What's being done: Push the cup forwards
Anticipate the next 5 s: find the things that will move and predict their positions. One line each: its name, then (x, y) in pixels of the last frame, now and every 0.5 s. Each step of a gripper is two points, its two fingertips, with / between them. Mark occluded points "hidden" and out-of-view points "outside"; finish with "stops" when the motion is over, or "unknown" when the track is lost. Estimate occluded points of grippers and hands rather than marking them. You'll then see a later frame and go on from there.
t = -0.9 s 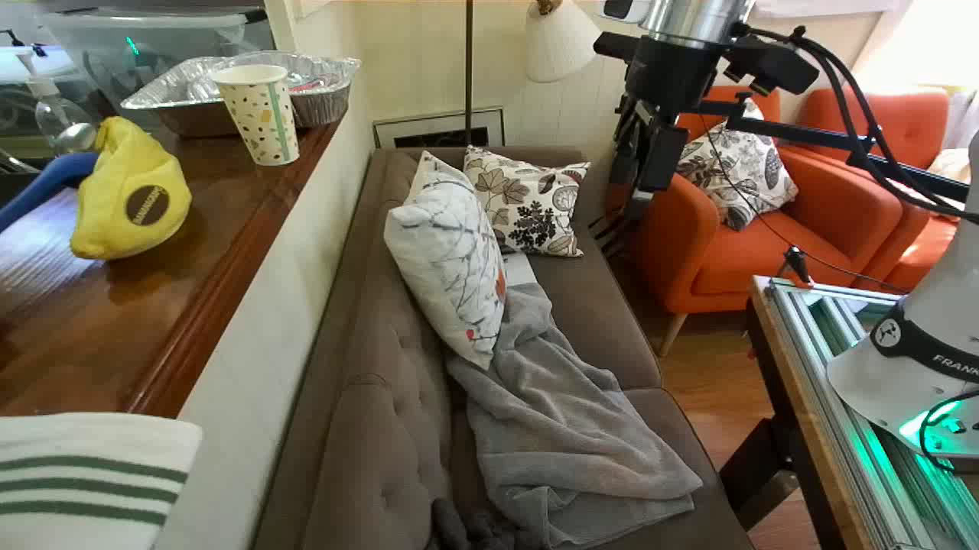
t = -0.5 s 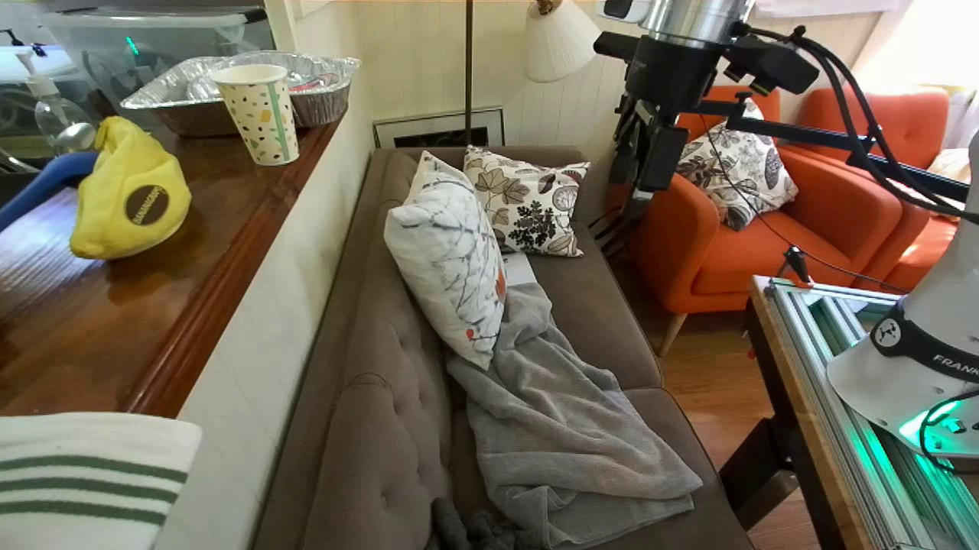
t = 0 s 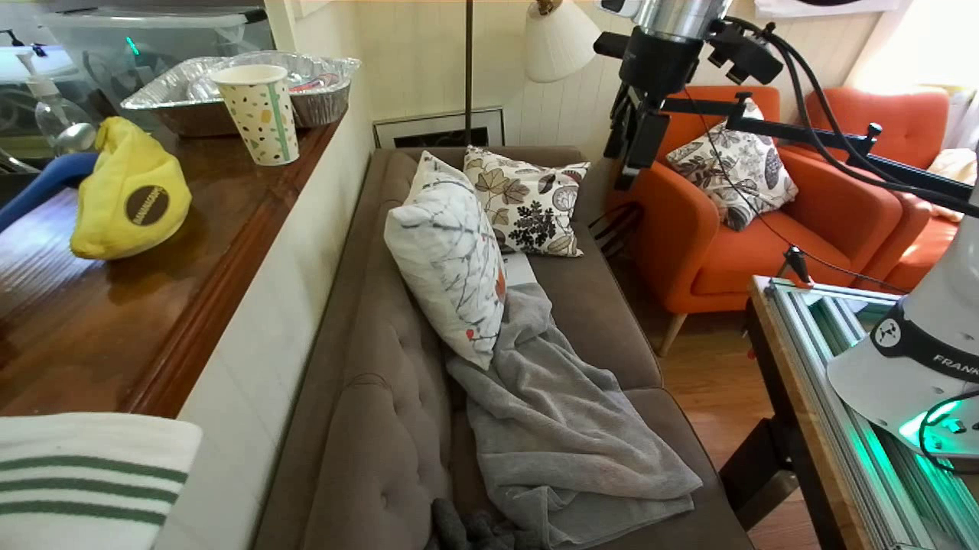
polka dot paper cup: (260, 113) (260, 113) (260, 113) (260, 113) (260, 113) (260, 113) (260, 113) (260, 113) (253, 114) (243, 115) (231, 117)
gripper: (610, 157)/(618, 188) (561, 138)/(563, 153) (498, 131)/(498, 131) (422, 112)/(422, 112) (411, 111)/(411, 111) (382, 115)/(382, 115) (320, 112)/(320, 113) (311, 122)/(311, 123) (300, 123)/(300, 123) (287, 120)/(287, 120) (278, 123)/(278, 124)

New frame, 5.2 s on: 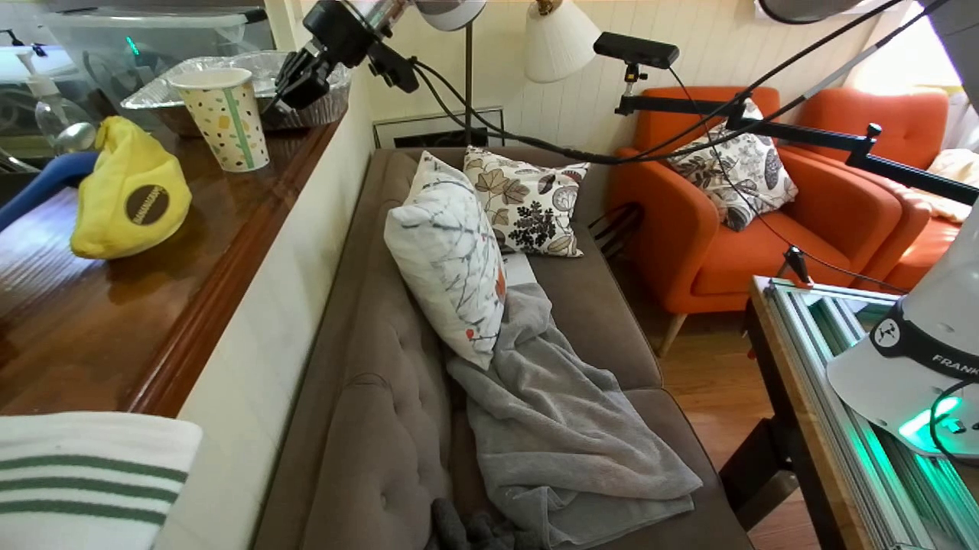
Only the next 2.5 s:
polka dot paper cup: (225, 118) (212, 119) stops
gripper: (271, 125)/(271, 125) (259, 126)/(259, 126) (252, 121)/(252, 121) (256, 130)/(257, 130) (296, 122)/(296, 124) (370, 129)/(368, 130)

